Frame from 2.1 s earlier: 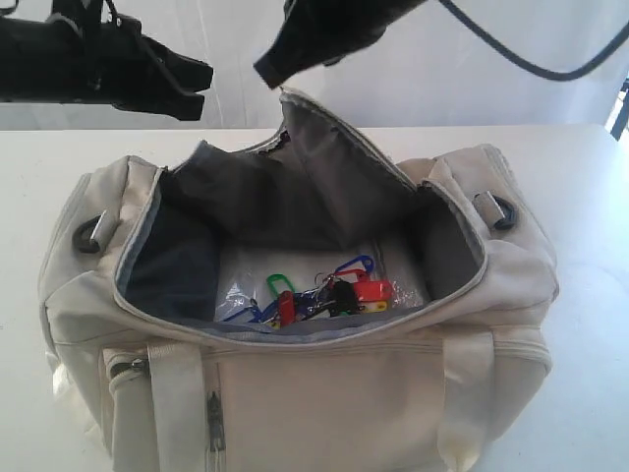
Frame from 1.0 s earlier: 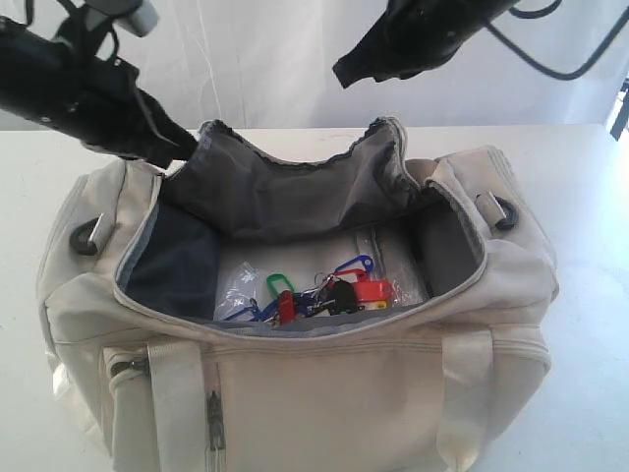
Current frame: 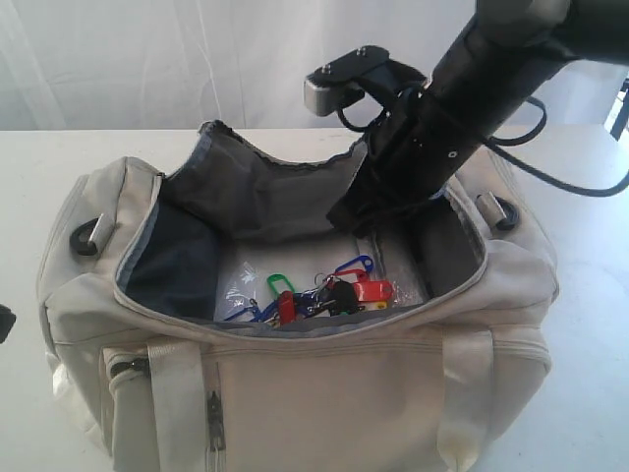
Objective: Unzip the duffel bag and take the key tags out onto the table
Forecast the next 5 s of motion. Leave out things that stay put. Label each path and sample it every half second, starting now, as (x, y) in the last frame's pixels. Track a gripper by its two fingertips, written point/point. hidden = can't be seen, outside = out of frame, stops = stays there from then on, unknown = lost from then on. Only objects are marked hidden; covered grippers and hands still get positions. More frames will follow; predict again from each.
bunch of colourful key tags: (316, 296) (316, 297) (314, 296) (313, 286) (313, 287) (308, 294) (312, 271) (307, 220) (335, 136) (425, 100) (553, 134)
robot's left gripper: (3, 320)/(7, 323) (12, 310)/(15, 312) stops
robot's right gripper: (350, 230)/(351, 230) (318, 283)/(348, 258) (308, 327)/(334, 282) (303, 260)/(317, 242) (302, 279)/(338, 240) (300, 302)/(322, 285) (300, 237)/(312, 228) (296, 180)/(309, 171) (318, 90)/(333, 80) outside outside

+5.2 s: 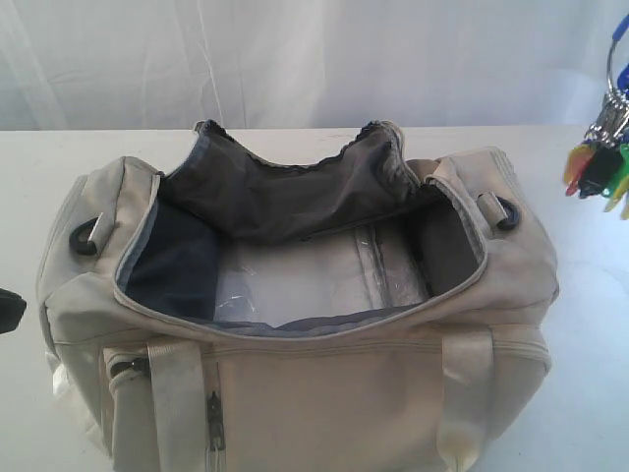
bunch of colourful key tags: (604, 147) (591, 241) (579, 323) (580, 337) (581, 352) (582, 358) stops
robot's left gripper: (14, 308)/(17, 310) (14, 308)/(17, 310) (14, 308)/(17, 310) (14, 308)/(17, 310) (14, 307)/(18, 309) (14, 303)/(18, 305) (14, 297)/(18, 299) (14, 297)/(18, 299) outside outside outside
robot's right gripper: outside outside (604, 290)/(620, 292) (581, 361)/(595, 365) (558, 364)/(619, 381) (618, 179)/outside outside stops

